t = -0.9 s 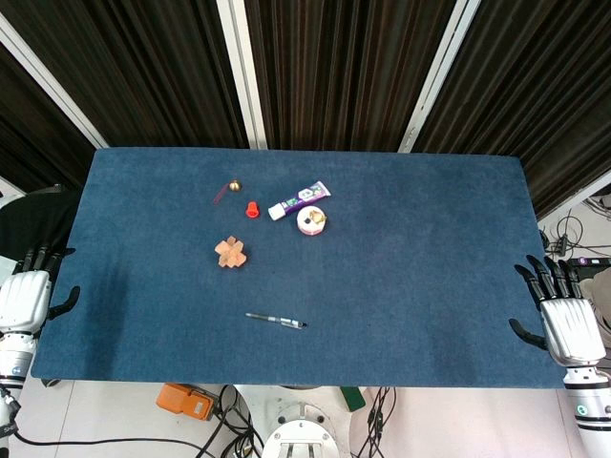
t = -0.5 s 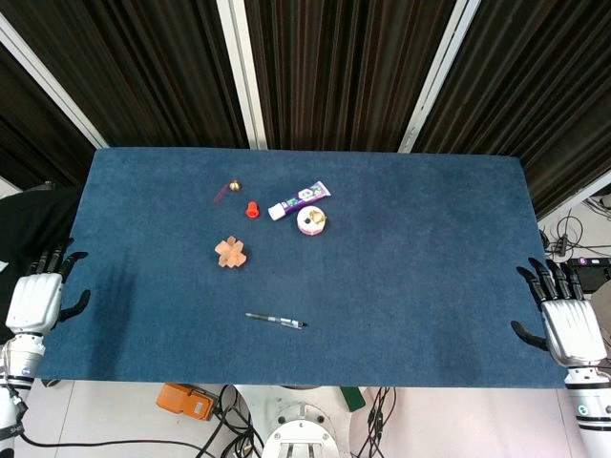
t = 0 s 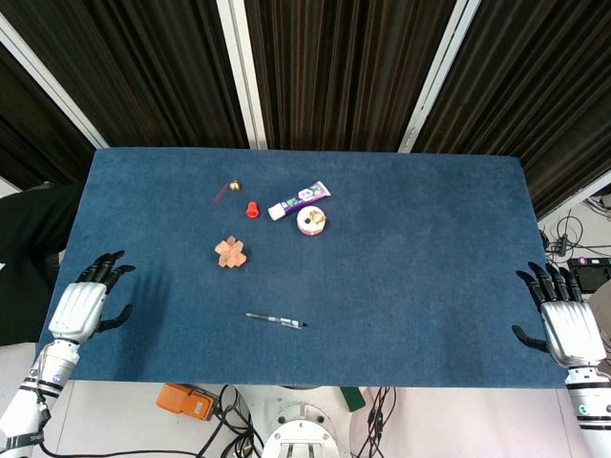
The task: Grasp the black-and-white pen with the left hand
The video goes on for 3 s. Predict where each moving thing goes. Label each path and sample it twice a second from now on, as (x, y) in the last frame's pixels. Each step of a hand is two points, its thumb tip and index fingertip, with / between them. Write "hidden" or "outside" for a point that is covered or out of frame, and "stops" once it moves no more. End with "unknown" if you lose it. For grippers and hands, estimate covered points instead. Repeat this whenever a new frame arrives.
black-and-white pen: (276, 321) (276, 321) (277, 322) (280, 327) (280, 334) (278, 335) (258, 307)
left robot hand: (131, 304)/(135, 268) (198, 338)/(214, 301) (230, 338)/(244, 309) (253, 338)/(266, 312) (266, 337)/(277, 316) (268, 334)/(278, 317) (247, 305)/(253, 294)

